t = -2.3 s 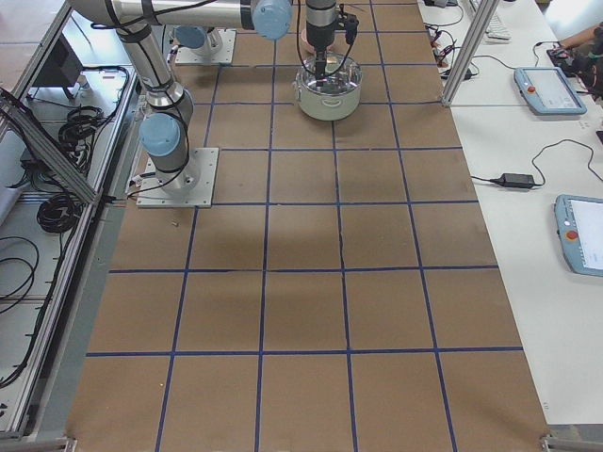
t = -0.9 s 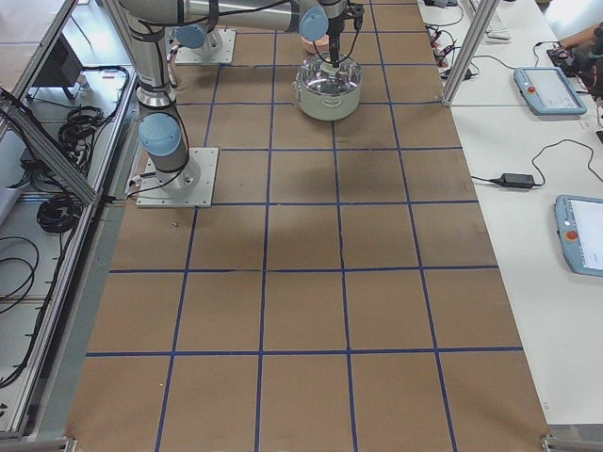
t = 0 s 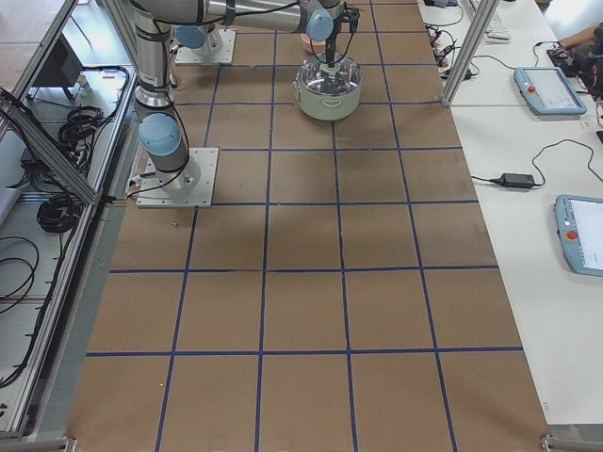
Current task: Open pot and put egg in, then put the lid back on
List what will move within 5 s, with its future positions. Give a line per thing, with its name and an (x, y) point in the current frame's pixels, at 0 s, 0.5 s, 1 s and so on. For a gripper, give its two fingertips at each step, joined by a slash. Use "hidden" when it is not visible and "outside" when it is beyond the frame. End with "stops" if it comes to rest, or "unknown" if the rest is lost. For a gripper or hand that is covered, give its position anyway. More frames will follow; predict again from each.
robot's left gripper: outside outside outside outside (316, 6)/(319, 17) (317, 23)/(319, 34) (313, 31)/(316, 42) (312, 34)/(314, 45) stops
robot's right gripper: (332, 49)/(330, 66) (329, 56)/(328, 68) (331, 58)/(331, 67) (337, 57)/(337, 67) (333, 68)/(333, 78) (330, 69)/(331, 80) (329, 71)/(330, 82) stops

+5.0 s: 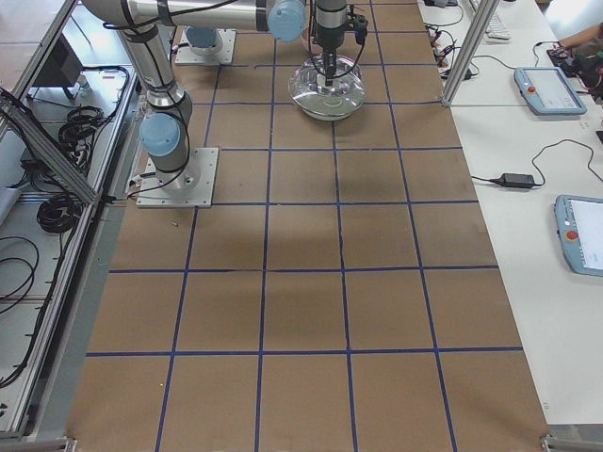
robot's left gripper: (309, 36)/(311, 47) (308, 38)/(310, 47) (308, 38)/(310, 47) (310, 37)/(311, 47) (314, 36)/(316, 46) (314, 38)/(315, 48) (314, 39)/(315, 49) (313, 40)/(315, 49) (314, 42)/(314, 48) (315, 41)/(316, 47) (320, 25)/(321, 31)

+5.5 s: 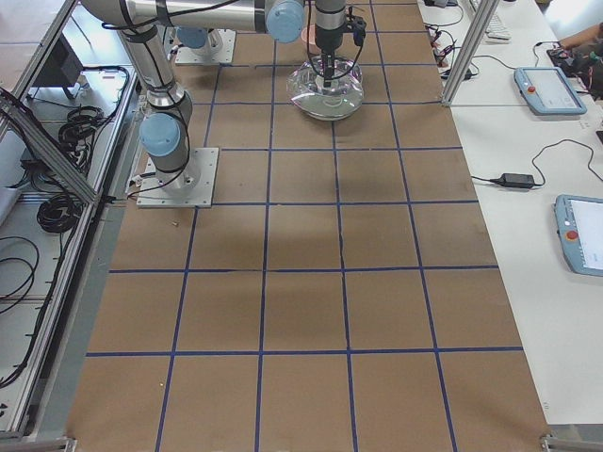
glass pot lid: (325, 88) (324, 91) (324, 93) (324, 94) (324, 95) (324, 94) (325, 89) (326, 84) (329, 75) (332, 66) (332, 65)
robot's left gripper: (324, 21)/(325, 27) (325, 48)/(326, 55) (326, 72)/(326, 80) (327, 82)/(327, 89) (325, 84)/(325, 91) (325, 82)/(326, 90) (326, 65)/(327, 77) (316, 24)/(318, 38) outside/(310, 9) outside outside
robot's right gripper: (326, 74)/(327, 85) (325, 76)/(326, 87) (326, 80)/(327, 91) (327, 82)/(328, 93) (326, 82)/(327, 92) (326, 81)/(327, 92) (326, 80)/(327, 90) (326, 70)/(326, 80) (323, 49)/(322, 59) (332, 50)/(331, 59) (332, 52)/(331, 62)

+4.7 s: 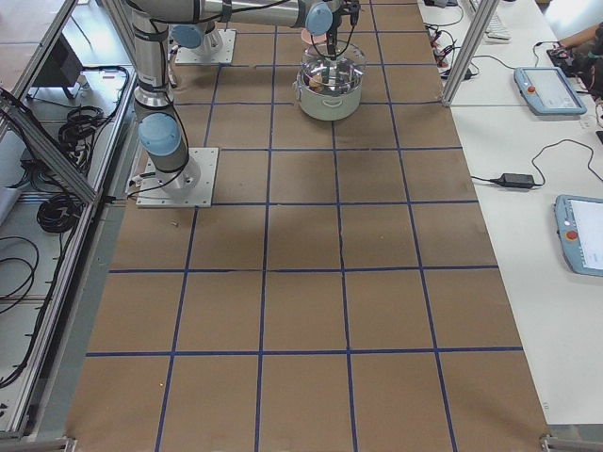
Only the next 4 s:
robot's right gripper: (333, 49)/(332, 59) (331, 53)/(331, 63) (330, 55)/(329, 64) (330, 56)/(330, 66) (330, 57)/(330, 66) (329, 60)/(329, 69) (329, 60)/(330, 70) (333, 53)/(334, 67) (348, 50)/(347, 70)

